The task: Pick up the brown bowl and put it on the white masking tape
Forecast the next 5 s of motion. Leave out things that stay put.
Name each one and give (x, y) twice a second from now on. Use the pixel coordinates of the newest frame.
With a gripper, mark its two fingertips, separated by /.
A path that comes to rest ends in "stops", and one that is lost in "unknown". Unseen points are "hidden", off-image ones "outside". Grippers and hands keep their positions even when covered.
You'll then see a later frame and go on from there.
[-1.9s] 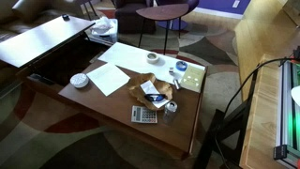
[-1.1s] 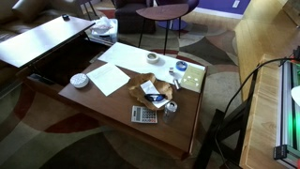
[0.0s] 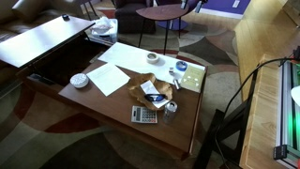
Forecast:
gripper: (196, 12)/(184, 9) (197, 19)/(185, 16) (198, 44)/(186, 44) (193, 49)/(181, 48) (178, 68)/(168, 65) (175, 72)/(165, 71) (172, 75)/(165, 72) (174, 82)/(170, 80) (169, 85)/(166, 84) (166, 84)/(164, 84) (163, 88)/(161, 88)

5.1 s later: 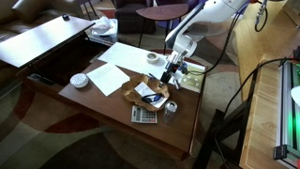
brown wooden bowl: (145, 92) (143, 88) (141, 84) (139, 78) (143, 57) (148, 47) (150, 46) (152, 48) (152, 49) stops
dark blue sunglasses: (152, 98) (150, 94) (147, 90) (144, 83) (146, 62) (150, 52) (151, 52) (152, 53) (152, 54) stops
white paper slip: (150, 95) (148, 91) (145, 87) (143, 81) (145, 60) (149, 49) (151, 49) (153, 50) (153, 50) stops
gripper: (163, 88)/(161, 88) (162, 88)/(161, 88) (161, 82)/(161, 81) (160, 76)/(159, 75) (160, 60)/(159, 58) (165, 51)/(165, 49) (165, 50)/(165, 48) (165, 53)/(165, 51) (165, 54)/(164, 53) stops

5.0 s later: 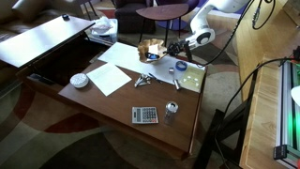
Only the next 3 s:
gripper: (164, 55)/(163, 54) (164, 55)/(164, 54) (164, 56)/(164, 55) (163, 56)/(162, 55) (162, 56)/(162, 54) (166, 58)/(162, 51) (172, 59)/(165, 52)

